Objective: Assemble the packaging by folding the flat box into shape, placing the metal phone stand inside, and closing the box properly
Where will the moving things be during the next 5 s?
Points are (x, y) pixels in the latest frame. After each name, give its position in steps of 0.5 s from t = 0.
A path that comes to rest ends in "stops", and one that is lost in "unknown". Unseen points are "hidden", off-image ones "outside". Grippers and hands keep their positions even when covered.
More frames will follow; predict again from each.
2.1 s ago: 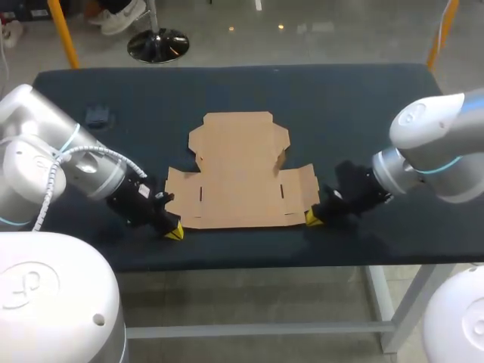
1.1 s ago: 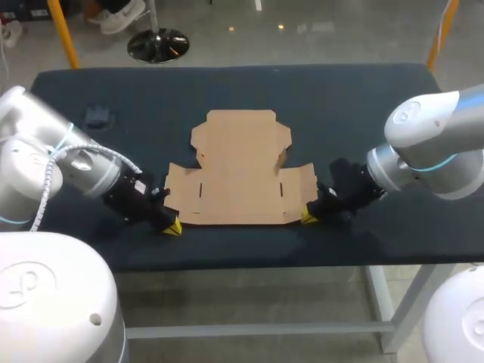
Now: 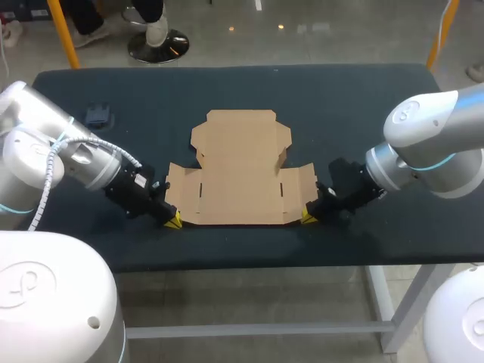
robot's left gripper: (176, 222) (178, 221) (180, 217) (185, 215) (189, 214) (196, 216) (199, 215) (201, 216) (204, 216) (207, 218) (208, 218)
robot's right gripper: (307, 219) (303, 217) (301, 214) (299, 211) (293, 207) (288, 206) (285, 207) (284, 209) (283, 213) (280, 216) (279, 216)

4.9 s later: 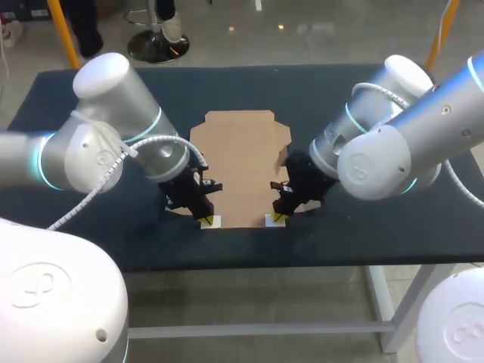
robot's left gripper: (207, 219) (206, 214) (194, 194) (179, 172) (170, 161) (166, 152) (171, 132) (171, 124) (169, 120) stops
robot's right gripper: (279, 217) (285, 211) (309, 189) (330, 160) (336, 155) (339, 149) (326, 139) (318, 140) (314, 140) (302, 137) (299, 137)

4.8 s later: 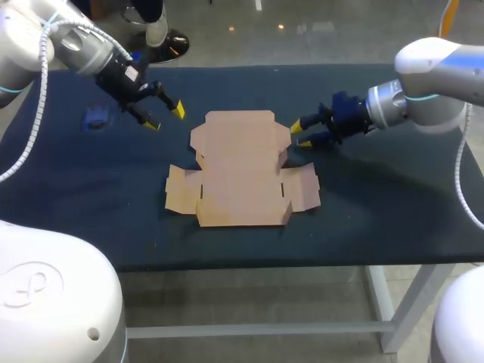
brown cardboard box: (241, 172) (241, 172) (241, 172) (240, 172) (238, 171) (237, 168) (238, 165) (239, 163) (240, 159) (241, 152) (241, 149)
robot's left gripper: (166, 118) (165, 119) (163, 119) (163, 120) (159, 122) (162, 124) (164, 119) (164, 123) (169, 128) (171, 117) (177, 109)
robot's right gripper: (299, 137) (298, 137) (291, 137) (286, 136) (280, 135) (281, 132) (283, 126) (285, 125) (286, 119) (291, 114) (292, 112)

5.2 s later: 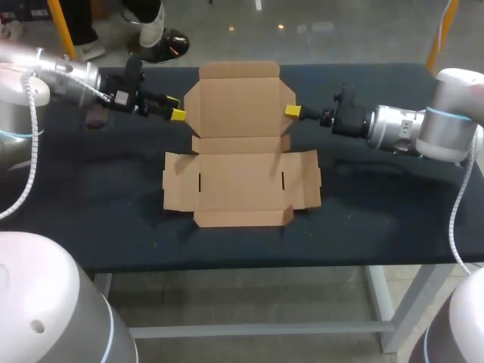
brown cardboard box: (241, 148) (237, 143) (234, 137) (232, 134) (232, 133) (232, 131) (233, 128) (234, 121) (235, 114) (236, 111) (237, 108)
robot's left gripper: (176, 109) (186, 106) (200, 103) (206, 102) (208, 101) (208, 101) (210, 100) (209, 90) (213, 81) (214, 77) (214, 77)
robot's right gripper: (291, 111) (288, 107) (286, 103) (284, 101) (284, 99) (283, 99) (283, 98) (299, 96) (315, 103) (318, 106) (312, 110)

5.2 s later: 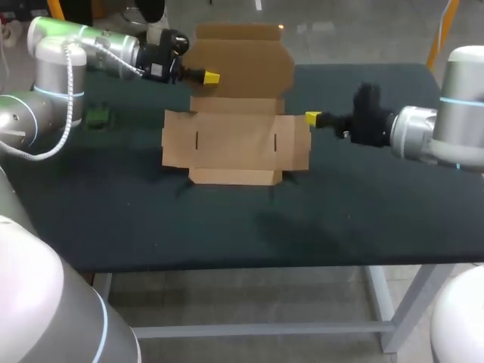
robot's left gripper: (213, 76) (215, 74) (216, 76) (211, 73) (211, 77) (209, 83) (208, 79) (206, 80) (207, 83) stops
robot's right gripper: (312, 117) (323, 142) (329, 151) (328, 155) (322, 160) (320, 163) (316, 163) (311, 164) (296, 171) (283, 175) (267, 180)

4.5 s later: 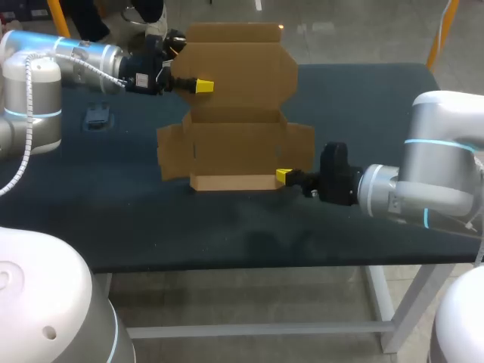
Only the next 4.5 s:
brown cardboard box: (235, 110) (235, 110) (235, 110) (235, 110) (235, 111) (235, 112) (234, 113) (234, 114) (235, 116) (236, 121)
robot's left gripper: (207, 85) (207, 85) (207, 85) (207, 85) (206, 87) (206, 89) (205, 90) (204, 92) (205, 95) (208, 106)
robot's right gripper: (283, 175) (267, 180) (252, 185) (241, 187) (237, 186) stops

